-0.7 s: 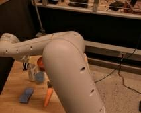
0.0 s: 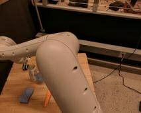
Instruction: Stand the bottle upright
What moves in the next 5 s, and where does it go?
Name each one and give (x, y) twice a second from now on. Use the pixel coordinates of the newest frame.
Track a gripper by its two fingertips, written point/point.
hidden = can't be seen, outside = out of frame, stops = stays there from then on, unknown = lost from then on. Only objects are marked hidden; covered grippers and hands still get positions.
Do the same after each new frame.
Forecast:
clear plastic bottle with white label: (32, 73) (32, 73) (32, 73) (32, 73) (31, 74) (31, 74) (31, 74) stops
robot's right gripper: (27, 64)/(26, 64) (27, 65)/(24, 65) (31, 66)/(20, 65) (33, 67)/(18, 65) (33, 67)/(17, 65) (35, 67)/(20, 62) (39, 66)/(26, 58) stops

